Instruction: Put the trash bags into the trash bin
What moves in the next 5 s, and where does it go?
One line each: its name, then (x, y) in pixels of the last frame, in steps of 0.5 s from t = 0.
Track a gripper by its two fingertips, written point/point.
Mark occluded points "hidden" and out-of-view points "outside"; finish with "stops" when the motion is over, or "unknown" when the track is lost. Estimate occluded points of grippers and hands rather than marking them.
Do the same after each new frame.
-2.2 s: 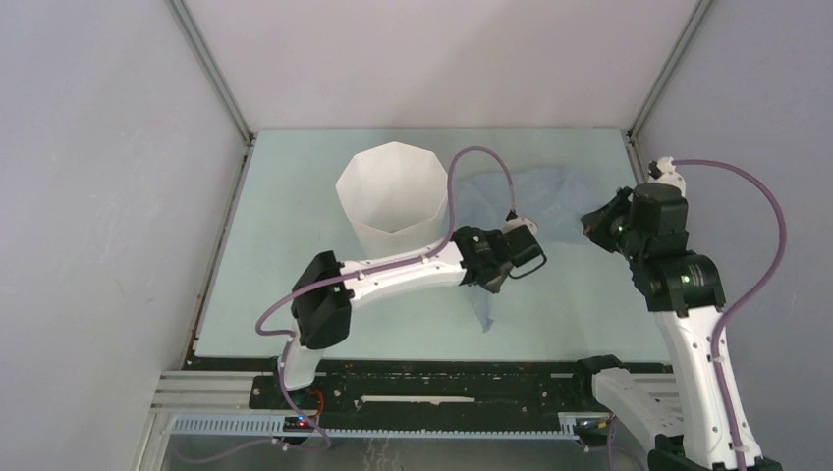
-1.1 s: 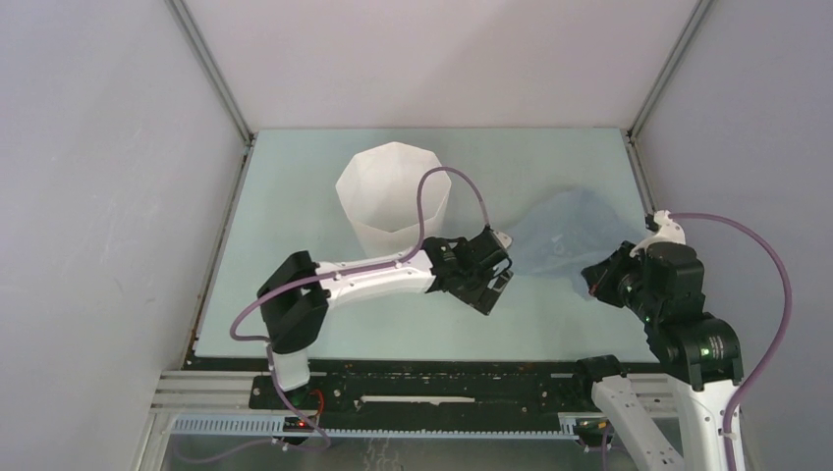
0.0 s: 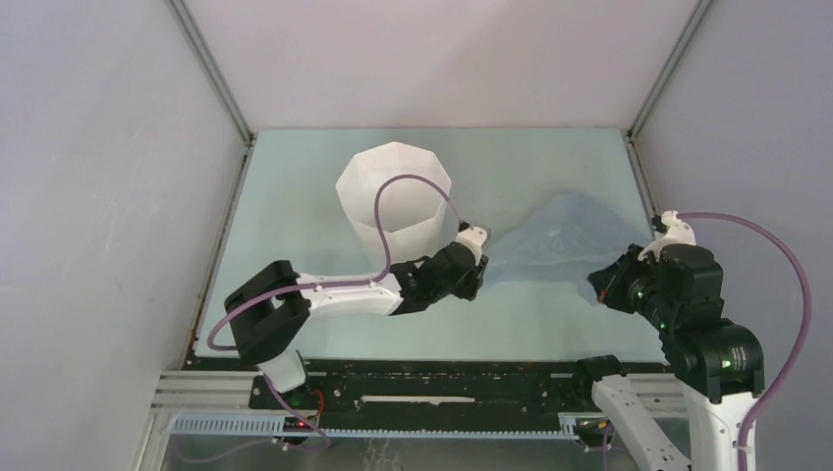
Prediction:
translucent blue plastic bag: (568, 243) (547, 261) (540, 178) (365, 138) (350, 150) (388, 139) (391, 134) (420, 145) (420, 129) stops
robot's left gripper: (469, 274)/(481, 280) (491, 212)/(491, 212) (463, 103)/(463, 103) (221, 64)/(221, 64) (337, 33)/(337, 33) outside outside (434, 36)/(435, 37) (340, 93)/(382, 104) (283, 141)/(312, 119) (331, 128)/(348, 108)
robot's right gripper: (593, 275)/(593, 275) (606, 262)/(606, 262) (608, 149)/(608, 149) (456, 86)/(456, 86) (484, 110)/(484, 110) (492, 120)/(492, 120) (479, 91)/(479, 91) (504, 129)/(504, 129) (502, 130)/(502, 130) (492, 138)/(492, 138) (486, 146)/(486, 146)

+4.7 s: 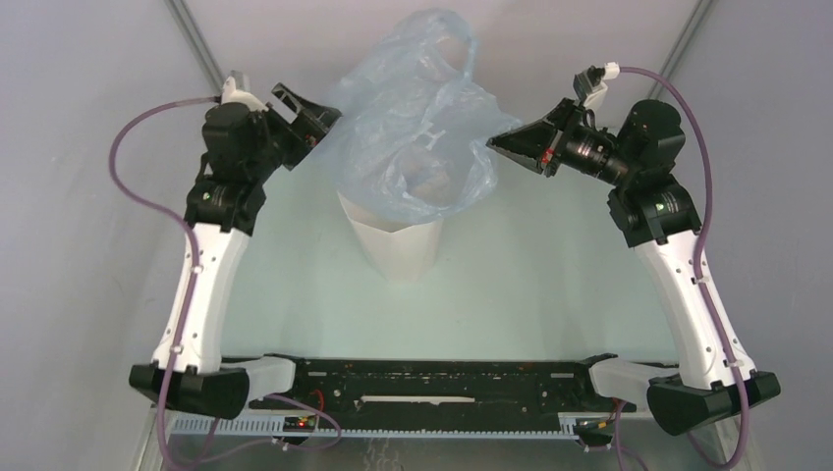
translucent blue plastic bag: (415, 126) (425, 139) (434, 151) (437, 158) (436, 171) (427, 171) (426, 171) (449, 177) (471, 185) (469, 185) (464, 181)
white faceted trash bin: (394, 210) (394, 210) (394, 210) (394, 210) (394, 210) (394, 210) (399, 210) (425, 216) (448, 222) stops
robot's left gripper: (313, 136)/(336, 111) (352, 139)/(369, 122) (381, 204)/(402, 188) (388, 191)/(405, 183) (390, 220)/(413, 212) (350, 191)/(380, 181) (329, 196)/(353, 184) (392, 224)/(406, 217) (374, 192)/(390, 186) (447, 190)/(456, 190) (449, 222)/(460, 222)
robot's right gripper: (490, 141)/(490, 141) (485, 146)/(485, 146) (484, 141)/(484, 141) (468, 151)/(468, 151) (454, 151)/(454, 151) (453, 151)/(453, 151) (450, 154)/(450, 154) (469, 163)/(469, 163) (492, 181)/(492, 181) stops

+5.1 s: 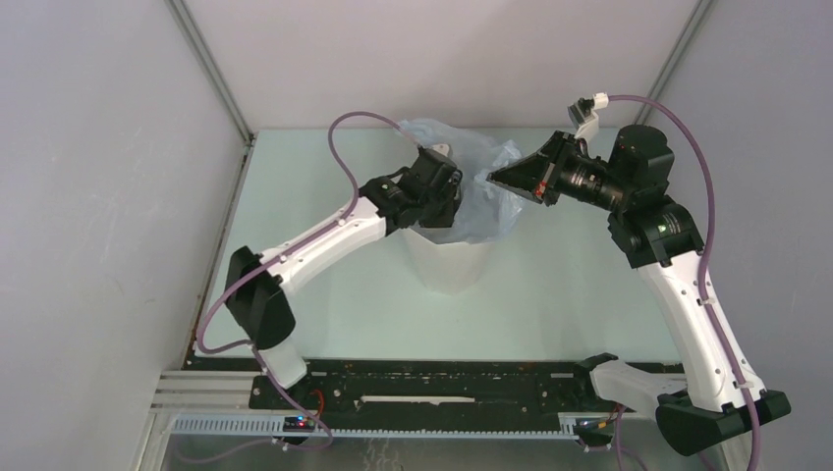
translucent blue plastic bag: (463, 181) (468, 183) (467, 186) (453, 181) (437, 177) (444, 183) stops
robot's left gripper: (446, 220)/(462, 219) (409, 181)/(437, 179) (421, 155)/(455, 146) (430, 135)/(430, 135) (376, 169)/(376, 169) (383, 175)/(388, 174) (396, 168)/(420, 180) (423, 189)/(430, 191) (399, 167)/(399, 167) (416, 165)/(416, 165) (432, 157)/(432, 157)
robot's right gripper: (491, 175)/(491, 175) (490, 178)/(490, 178) (488, 180)/(488, 180) (470, 190)/(470, 190) (408, 204)/(418, 209) (492, 200)/(505, 196) (501, 178)/(519, 184) (496, 180)/(512, 187) (450, 176)/(467, 178) (448, 212)/(464, 210) (466, 194)/(498, 188)

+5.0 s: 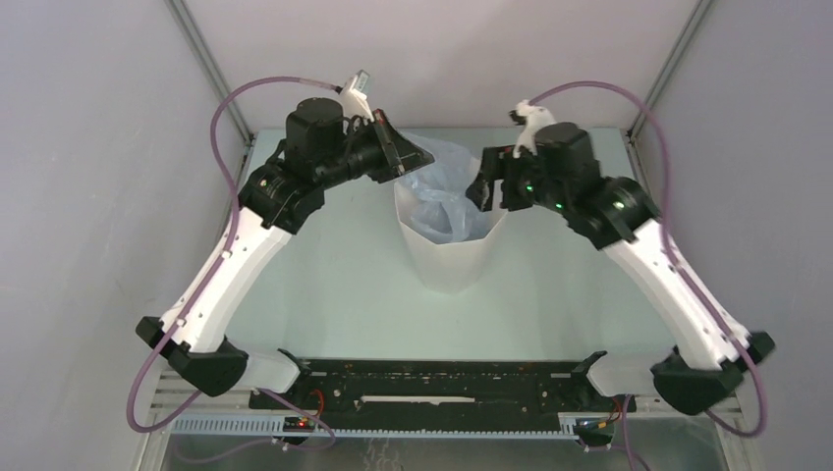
robot's left gripper: (432, 157)/(432, 157) (443, 157)/(443, 157) (439, 160)/(441, 157) (345, 161)/(367, 139) (371, 173)/(390, 159) (367, 157)/(367, 157) (351, 167)/(351, 167) (344, 177)/(344, 177) (341, 195)/(371, 179) (371, 192)/(393, 175) (383, 180)/(383, 180)
robot's right gripper: (468, 192)/(501, 187) (430, 195)/(460, 177) (427, 179)/(429, 178) (449, 176)/(449, 176) (466, 177)/(466, 177) (510, 181)/(510, 181) (552, 194)/(552, 194) (549, 207)/(549, 207) (538, 203)/(561, 213) (499, 222)/(526, 233) (519, 212)/(519, 212)

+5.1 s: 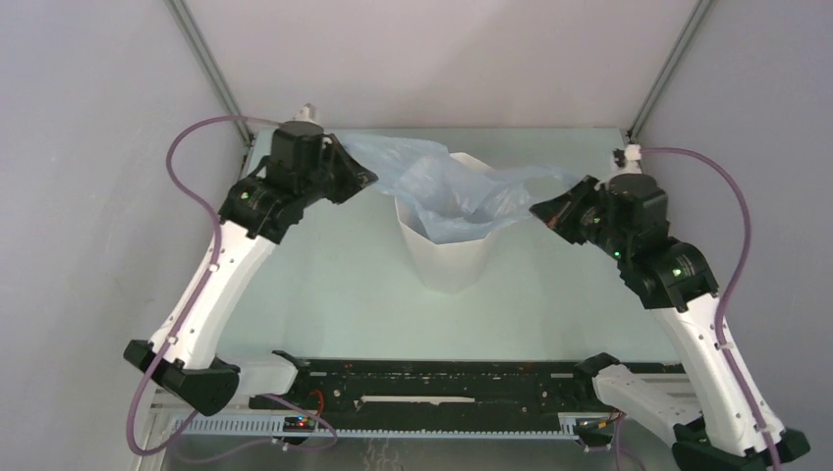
translucent blue plastic bag: (449, 187) (447, 194) (446, 202) (451, 216) (452, 219) (455, 220) (459, 221) (457, 221) (452, 216) (452, 209) (450, 204)
robot's left gripper: (375, 176)/(375, 176) (374, 201)/(374, 201) (364, 221)/(364, 221) (365, 235)/(365, 235) (364, 235)/(381, 229) (326, 231)/(355, 232) (363, 209)/(392, 220) (367, 215)/(390, 226) (377, 200)/(384, 203) (381, 190)/(384, 190) (393, 170)/(395, 170)
robot's right gripper: (534, 208)/(534, 208) (535, 226)/(535, 226) (546, 238)/(546, 238) (544, 250)/(544, 250) (528, 245)/(545, 251) (540, 271)/(567, 268) (554, 231)/(588, 218) (520, 232)/(548, 208) (521, 196)/(521, 196) (512, 186)/(512, 186) (503, 159)/(509, 160)

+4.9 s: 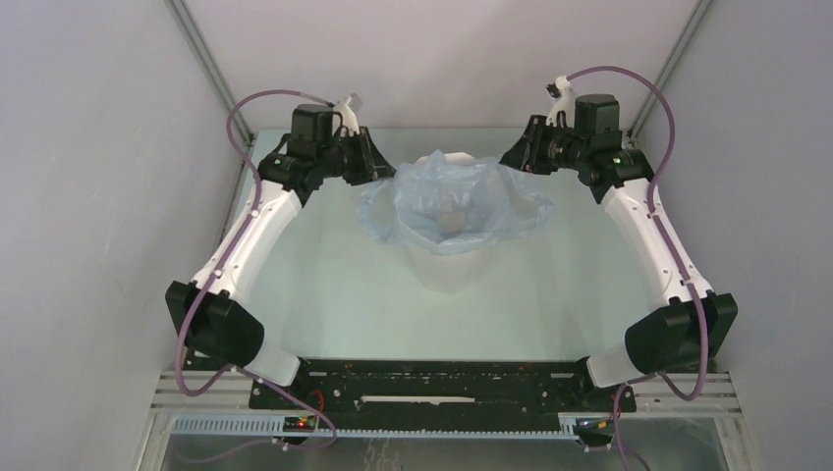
robot's left gripper: (393, 173)/(396, 173) (394, 169)/(394, 169) (401, 177)/(401, 177) (395, 150)/(398, 147) (400, 161)/(400, 160) (396, 191)/(398, 189) (358, 192)/(382, 175) (363, 221)/(380, 204) (391, 241)/(391, 241) (406, 262)/(406, 262) (399, 273)/(404, 271)
robot's right gripper: (503, 159)/(509, 160) (502, 169)/(502, 169) (496, 177)/(499, 180) (495, 157)/(510, 166) (494, 158)/(498, 162) (491, 188)/(499, 196) (513, 175)/(537, 186) (521, 211)/(544, 224) (511, 240)/(514, 242) (503, 252)/(504, 253) (527, 233)/(549, 244)

